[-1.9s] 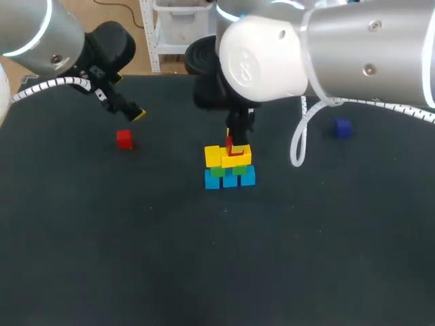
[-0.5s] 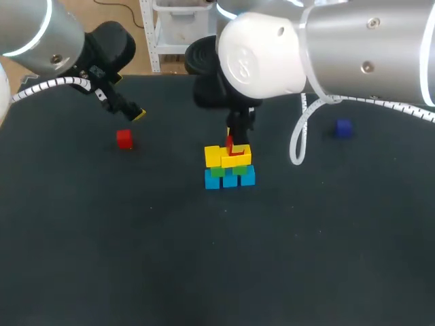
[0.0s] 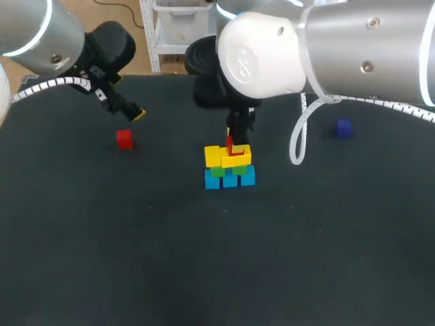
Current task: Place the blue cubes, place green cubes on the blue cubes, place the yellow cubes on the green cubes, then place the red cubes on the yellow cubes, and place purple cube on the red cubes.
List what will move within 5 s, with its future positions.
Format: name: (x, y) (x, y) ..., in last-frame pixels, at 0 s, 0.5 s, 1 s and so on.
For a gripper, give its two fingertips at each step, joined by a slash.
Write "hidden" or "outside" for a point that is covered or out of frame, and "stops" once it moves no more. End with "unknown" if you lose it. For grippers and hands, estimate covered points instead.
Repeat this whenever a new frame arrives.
robot's left gripper: (118, 81)/(138, 113) (118, 81)/(138, 113) (118, 81)/(138, 113) (118, 81)/(138, 113) (118, 81)/(138, 113) (118, 81)/(138, 113) (118, 81)/(138, 113) (107, 82)/(128, 114) (98, 91)/(110, 124) (100, 107)/(106, 138) (114, 116)/(113, 145)
robot's right gripper: (237, 150)/(234, 141) (239, 157)/(232, 135) (242, 142)/(236, 113) (270, 109)/(267, 74) (274, 101)/(279, 63) (304, 96)/(313, 59) (327, 92)/(341, 55) stops

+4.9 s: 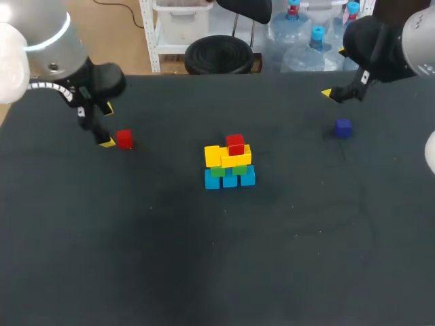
red cube: (124, 139) (124, 139) (124, 139) (126, 140) (136, 127) (152, 112) (171, 105) (189, 107) (204, 105) (203, 111) (205, 117)
robot's left gripper: (109, 114)/(110, 143) (124, 122)/(122, 149) (124, 128)/(122, 153) (124, 135)/(123, 145) (134, 121)/(133, 129) (149, 103)/(149, 112) (167, 96)/(169, 106) (187, 99)/(188, 110) (201, 96)/(201, 107) (197, 100)/(197, 111) (206, 108)/(204, 118)

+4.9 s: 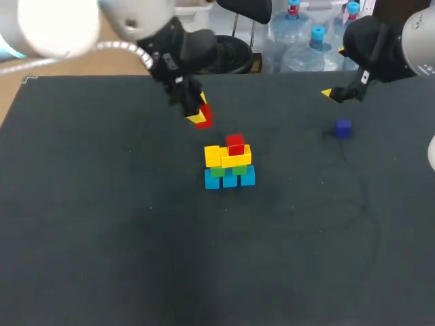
red cube: (203, 117) (213, 119) (224, 120) (220, 126) (219, 137) (218, 143) (218, 145) stops
robot's left gripper: (201, 107)/(200, 118) (211, 108)/(211, 115) (223, 112)/(224, 118) (218, 118)/(221, 126) (219, 129)/(220, 138) (216, 134)/(217, 145) (217, 137)/(218, 148) (219, 138)/(220, 148) (221, 139)/(221, 149) (220, 140)/(220, 150) (221, 136)/(220, 155)

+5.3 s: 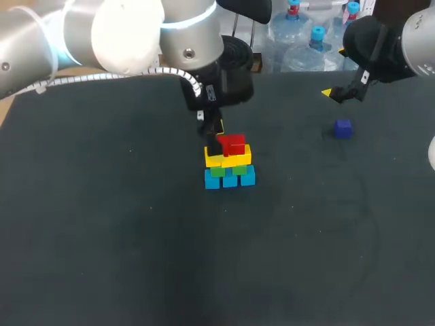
robot's left gripper: (219, 132)/(219, 160) (212, 119)/(211, 141) (182, 100)/(184, 131) (162, 77)/(165, 112) (167, 74)/(167, 106) (163, 70)/(173, 99) (145, 87)/(167, 115) (140, 75)/(171, 102) stops
robot's right gripper: (328, 92)/(343, 55) (328, 92)/(343, 55) (328, 92)/(343, 55) (328, 92)/(343, 55) (328, 92)/(343, 55) (328, 92)/(343, 55) (328, 92)/(343, 55) (327, 92)/(343, 55) (328, 92)/(343, 55) (328, 92)/(343, 55) (323, 109)/(331, 70)

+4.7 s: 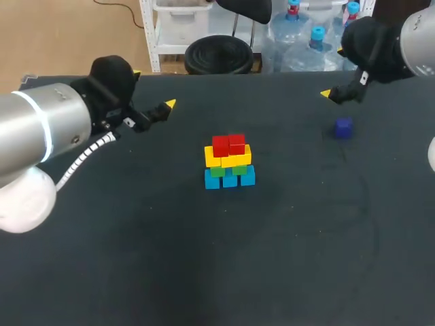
purple cube: (343, 128) (343, 128) (343, 128) (343, 128) (343, 128) (340, 124) (337, 119) (327, 109) (309, 93) (311, 95) (290, 101)
robot's right gripper: (326, 93)/(340, 55) (333, 107)/(341, 70) (338, 108)/(346, 75) (346, 121)/(345, 91) (348, 134)/(343, 105) (347, 135)/(344, 115) (343, 129)/(341, 119) (327, 111)/(325, 100) (311, 95)/(309, 84) (314, 98)/(313, 85) (301, 101)/(297, 90)

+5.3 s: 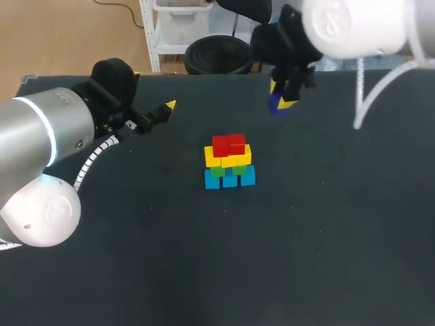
purple cube: (279, 105) (266, 101) (264, 103) (260, 109) (253, 113) (241, 115) (232, 115) (232, 115) (232, 119) (231, 124) (229, 129)
robot's right gripper: (284, 106)/(279, 95) (267, 99)/(260, 89) (269, 101)/(262, 90) (261, 109)/(260, 99) (252, 118)/(250, 108) (240, 117)/(238, 108) (233, 116)/(231, 107) (233, 116)/(231, 107) (234, 120)/(232, 111) (234, 126)/(232, 117) (228, 134)/(225, 125)

